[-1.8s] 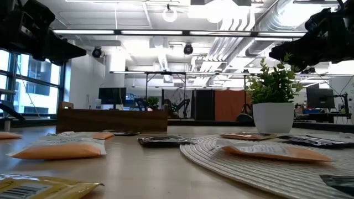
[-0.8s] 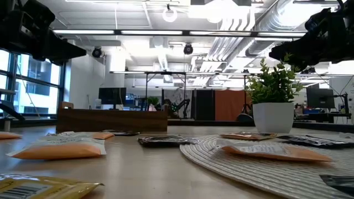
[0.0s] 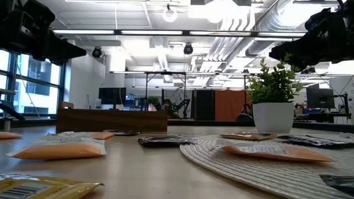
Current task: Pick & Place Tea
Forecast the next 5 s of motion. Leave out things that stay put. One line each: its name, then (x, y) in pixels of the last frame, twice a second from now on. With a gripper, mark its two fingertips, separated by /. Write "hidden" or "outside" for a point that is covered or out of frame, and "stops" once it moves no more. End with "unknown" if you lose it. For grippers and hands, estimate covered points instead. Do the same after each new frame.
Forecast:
white and orange tea bag: (348, 135) (348, 135) (348, 135) (348, 135) (348, 135) (348, 135) (348, 135) (348, 135) (348, 136) (302, 106) (246, 68)
round woven placemat: (288, 159) (288, 159) (288, 159) (288, 159) (288, 159) (288, 159) (288, 159) (288, 159) (281, 161) stops
black foil tea packet: (167, 141) (167, 141) (167, 141) (167, 141) (167, 141) (167, 141) (167, 141) (167, 141) (160, 141) (153, 142) (147, 142)
black foil tea packet: (343, 184) (343, 184) (343, 184) (343, 184) (343, 184) (343, 184) (343, 184) (343, 184) (340, 189) stops
robot's left gripper: (85, 55)/(85, 55) (85, 55)/(85, 55) (85, 55)/(85, 55) (86, 51)/(86, 51) (87, 45)/(87, 45) (89, 42)/(89, 41) (91, 21)/(88, 10) (96, 15)/(96, 7) (97, 12)/(96, 4) stops
robot's right gripper: (272, 51)/(269, 55) (272, 51)/(269, 55) (272, 51)/(269, 55) (271, 50)/(269, 54) (273, 30)/(270, 36) (280, 5)/(275, 12) (263, 20)/(256, 28) (346, 96)/(335, 105) outside/(353, 146) outside (242, 60)/(241, 60)

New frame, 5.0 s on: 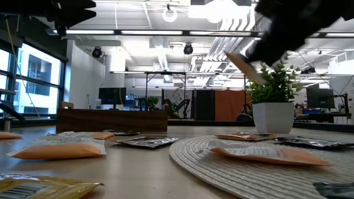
white and orange tea bag: (246, 68) (177, 71) (155, 103) (150, 110) (148, 113) hidden hidden hidden hidden (148, 113) (148, 113)
white and orange tea bag: (82, 135) (82, 135) (82, 135) (82, 135) (82, 135) (82, 135) (82, 135) (75, 135) (71, 134) (92, 104) (129, 90)
robot's left gripper: (97, 12)/(96, 3) (97, 12)/(96, 3) (97, 19)/(96, 11) (97, 20)/(96, 12) (97, 21)/(96, 12) (77, 81)/(78, 68) (63, 117)/(69, 104) (47, 136)/(56, 125) (52, 138)/(56, 132) (81, 96)/(81, 96) (126, 74)/(126, 74)
robot's right gripper: (242, 60)/(241, 60) (166, 61)/(166, 61) (155, 96)/(155, 96) (147, 96)/(146, 94) (146, 91)/(144, 84) (130, 84)/(125, 81) (108, 127)/(107, 127) (108, 143)/(108, 143) (105, 140)/(105, 140) (148, 101)/(148, 101) (199, 80)/(199, 80)

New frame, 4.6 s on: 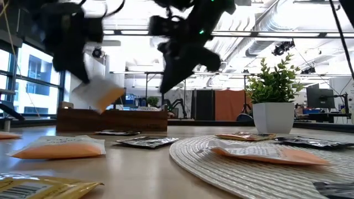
white and orange tea bag: (98, 94) (137, 90) (150, 99) (145, 106) (147, 113) (147, 113) (147, 113) (147, 113) (147, 113) (147, 113) hidden
white and orange tea bag: (265, 154) (265, 154) (265, 154) (265, 154) (265, 154) (265, 154) (262, 151) (251, 146) (206, 116) (150, 87) (150, 105)
orange foil tea packet: (246, 137) (246, 137) (246, 137) (246, 137) (246, 137) (246, 137) (246, 137) (254, 137) (262, 137) stops
round woven placemat: (280, 161) (280, 161) (280, 161) (280, 161) (280, 161) (280, 161) (278, 162) (282, 162) (287, 161) stops
black foil tea packet: (314, 143) (314, 143) (314, 143) (314, 143) (314, 143) (314, 143) (314, 143) (320, 143) (326, 144) stops
black foil tea packet: (340, 191) (340, 191) (340, 191) (340, 191) (340, 191) (340, 191) (340, 191) (345, 190) (349, 188) stops
robot's left gripper: (91, 80)/(91, 80) (132, 81)/(132, 81) (150, 93)/(150, 93) (142, 99)/(142, 99) (146, 100)/(145, 104) (142, 47)/(142, 45) (116, 44)/(114, 40) (104, 43)/(103, 38) (113, 34)/(113, 29) (117, 35)/(117, 30) (118, 35)/(118, 30)
robot's right gripper: (163, 91)/(163, 91) (193, 67)/(193, 67) (209, 51)/(209, 51) (209, 52)/(209, 52) (207, 49)/(207, 49) (202, 6)/(196, 13) (215, 91)/(190, 99) (219, 183)/(207, 178) (155, 64)/(155, 64) (151, 81)/(151, 81) (149, 99)/(149, 98)

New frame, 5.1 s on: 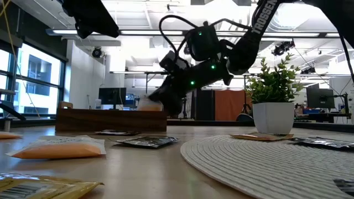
white and orange tea bag: (58, 148) (58, 148) (58, 148) (62, 146) (74, 143) (131, 73) (145, 103) (146, 105) stops
black foil tea packet: (147, 142) (147, 142) (147, 142) (149, 142) (152, 142) (179, 138) stops
robot's left gripper: (118, 35)/(118, 30) (116, 35)/(116, 29) (87, 40)/(84, 34) (62, 37)/(58, 31) (56, 36)/(51, 28) (58, 36)/(54, 28) (59, 35)/(55, 28) (58, 35)/(55, 28) (57, 35)/(55, 27) outside outside
robot's right gripper: (148, 97)/(149, 97) (143, 86)/(147, 82) (115, 54)/(117, 59) (52, 140)/(60, 139) (85, 161)/(86, 160) (129, 65)/(129, 65) (142, 91)/(142, 91) (140, 97)/(139, 96) (135, 93)/(134, 84) (51, 36)/(57, 40) (24, 96)/(26, 96)

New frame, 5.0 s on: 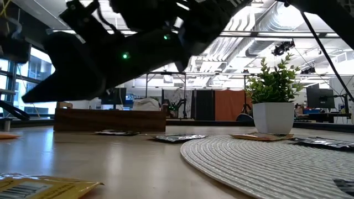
white and orange tea bag: (4, 135) (4, 133) (57, 113) (110, 93) (142, 90) (142, 103) (144, 104) stops
robot's left gripper: outside outside (34, 95)/(34, 95) (107, 71)/(107, 71) (138, 88)/(138, 88) (138, 97)/(138, 99) (151, 84)/(151, 89) (153, 38)/(155, 38) outside outside outside
robot's right gripper: (24, 96)/(26, 96) (44, 98)/(44, 98) (147, 65)/(147, 65) (191, 74)/(191, 74) (204, 79)/(204, 79) (204, 79)/(204, 79) (204, 80)/(204, 80) (175, 58)/(175, 58) (140, 92)/(140, 92) (142, 104)/(142, 104) (179, 21)/(179, 21)

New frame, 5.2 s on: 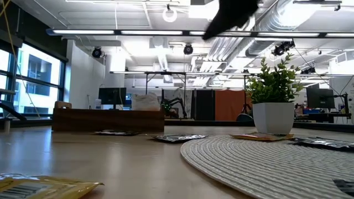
orange foil tea packet: (262, 137) (262, 137) (263, 136) (254, 137) (244, 137) (236, 138) (234, 137) (218, 134) (169, 115) (120, 96) (116, 107)
round woven placemat: (287, 161) (287, 161) (287, 161) (286, 161) (285, 161) (284, 161) (284, 161) (275, 161) stops
black foil tea packet: (179, 138) (179, 138) (179, 138) (177, 138) (174, 138) (173, 138) (173, 138) (166, 138) stops
black foil tea packet: (326, 144) (326, 144) (326, 144) (323, 143) (321, 143) (319, 143) (319, 143) (310, 142) stops
robot's left gripper: outside (122, 4)/outside (123, 7)/(123, 1) (125, 4)/outside (121, 3)/outside (115, 11)/(114, 5) (87, 49)/(87, 48) (76, 64)/(77, 61) (78, 62)/(79, 60) (81, 60)/(83, 57) (81, 60)/(82, 58)
robot's right gripper: (204, 40)/(204, 40) (246, 110)/(248, 110) (262, 138)/(263, 139) (251, 139)/(251, 139) (179, 60)/(179, 60) (221, 96)/(218, 97) (242, 139)/(238, 134) (239, 155)/(238, 154) (152, 63)/(153, 63) (123, 88)/(123, 87) (125, 109)/(125, 105)

